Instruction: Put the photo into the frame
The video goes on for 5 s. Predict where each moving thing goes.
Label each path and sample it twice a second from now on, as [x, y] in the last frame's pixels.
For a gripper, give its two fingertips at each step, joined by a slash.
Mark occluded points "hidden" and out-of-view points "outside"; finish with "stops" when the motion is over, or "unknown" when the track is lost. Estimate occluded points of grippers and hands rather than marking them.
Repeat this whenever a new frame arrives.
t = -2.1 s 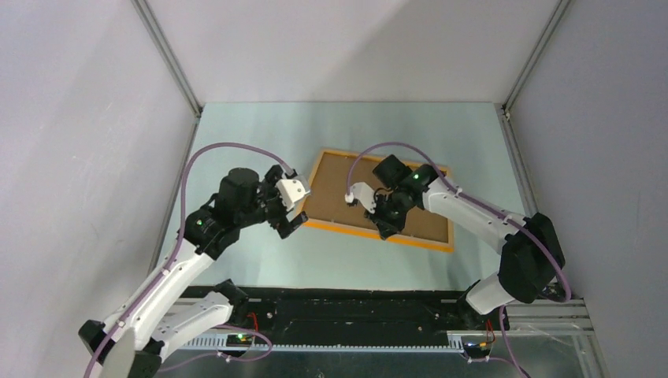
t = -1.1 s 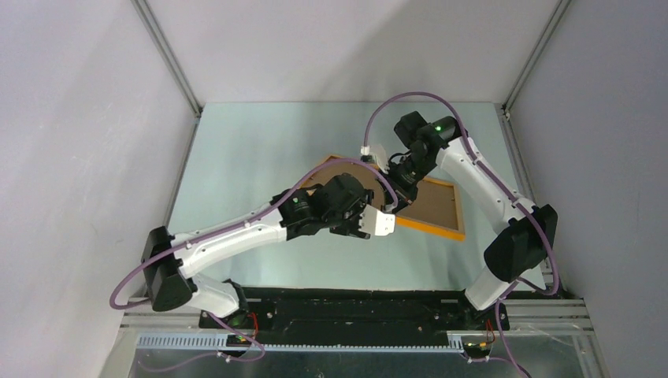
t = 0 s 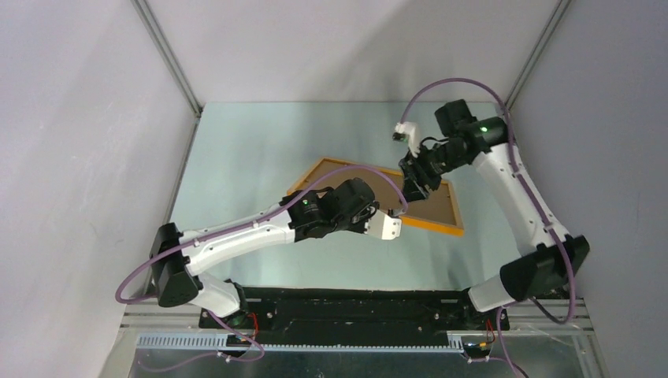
orange picture frame with photo: [377, 195] [372, 197] [368, 201] [365, 203] [364, 203] [364, 201] [363, 197] [362, 188] [365, 174] [381, 171] [388, 173]
robot's left gripper: [356, 204]/[355, 211] [346, 199]/[346, 206] [334, 196]/[334, 203] [327, 193]/[327, 200] [331, 193]/[330, 200] [331, 192]/[330, 199] [329, 187]/[328, 197] [323, 162]/[325, 199] [300, 155]/[309, 193] [297, 165]/[306, 202] [291, 174]/[302, 209]
robot's right gripper: [401, 201]/[406, 190] [415, 204]/[431, 177] [412, 219]/[422, 187] [406, 222]/[413, 192] [404, 215]/[409, 193] [405, 210]/[407, 201] [404, 209]/[406, 199] [405, 203]/[407, 196] [405, 178]/[409, 173] [418, 163]/[422, 162] [426, 170]/[430, 170]

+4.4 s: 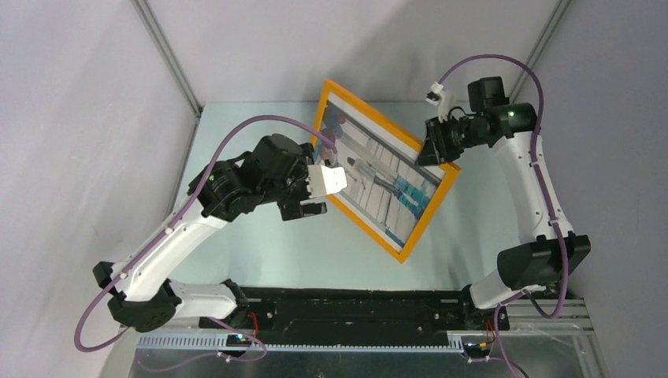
orange picture frame with photo: [380, 171] [387, 173] [392, 175] [389, 179] [388, 184] [387, 186] [386, 188] stops
robot's left gripper: [297, 164]/[306, 201] [292, 174]/[302, 209] [288, 177]/[301, 209] [286, 180]/[302, 208] [287, 179]/[304, 205] [287, 180]/[304, 207] [287, 180]/[304, 207] [287, 180]/[304, 207] [277, 178]/[297, 203] [229, 162]/[262, 172] [198, 182]/[232, 177]
robot's right gripper: [417, 164]/[421, 162] [425, 169]/[429, 169] [435, 182]/[438, 184] [432, 201]/[435, 203] [430, 206]/[437, 212] [425, 208]/[436, 218] [420, 210]/[436, 220] [421, 211]/[440, 223] [436, 191]/[459, 199] [477, 179]/[504, 191] [482, 182]/[514, 190]

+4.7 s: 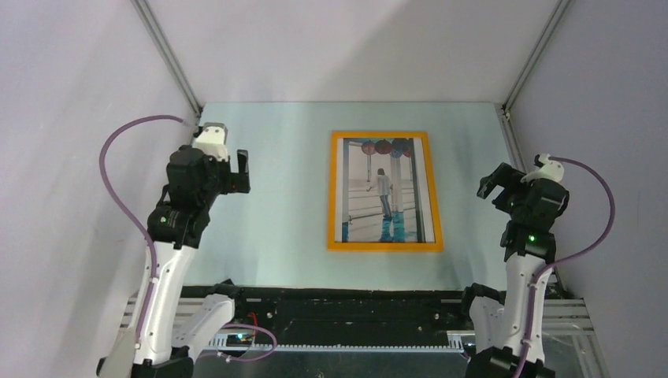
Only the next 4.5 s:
robot's left gripper: [210, 166]/[246, 169] [197, 192]/[230, 184] [204, 194]/[235, 185] [205, 191]/[236, 183] [204, 189]/[236, 182] [205, 189]/[236, 182] [206, 189]/[237, 183] stops
robot's right gripper: [484, 179]/[513, 192] [477, 187]/[510, 193] [478, 192]/[510, 199] [480, 193]/[513, 199] [480, 194]/[514, 199] [479, 195]/[513, 199] [476, 197]/[510, 200] stops

